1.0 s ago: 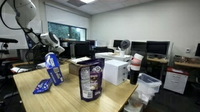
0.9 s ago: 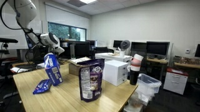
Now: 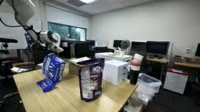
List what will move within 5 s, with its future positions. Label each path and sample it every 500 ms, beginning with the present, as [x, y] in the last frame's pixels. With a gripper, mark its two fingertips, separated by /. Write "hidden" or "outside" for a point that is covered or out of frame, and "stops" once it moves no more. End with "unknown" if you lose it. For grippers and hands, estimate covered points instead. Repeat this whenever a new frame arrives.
blue Oreo box: [53, 68] [59, 66] [64, 68] [65, 68] stops
blue Oreo packet: hidden hidden [60, 54] [61, 50] [60, 59] [60, 70] [59, 80] stops
gripper: [50, 72]/[50, 72] [54, 64]/[55, 64] [60, 55]/[60, 55] [61, 52]/[61, 52] [60, 47]/[60, 47] [60, 45]/[60, 45] [61, 45]/[61, 46] [60, 44]/[60, 46] [58, 45]/[58, 46] [57, 47]/[56, 47] [59, 49]/[59, 49]

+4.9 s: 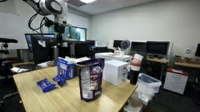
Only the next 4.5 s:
gripper: [58, 48]/[58, 48] [61, 50]/[60, 50] [60, 51]/[60, 51] [57, 51]/[56, 51] [54, 48]/[50, 48] [52, 47]/[44, 47] [52, 48]/[43, 48] [53, 51]/[44, 50] stops

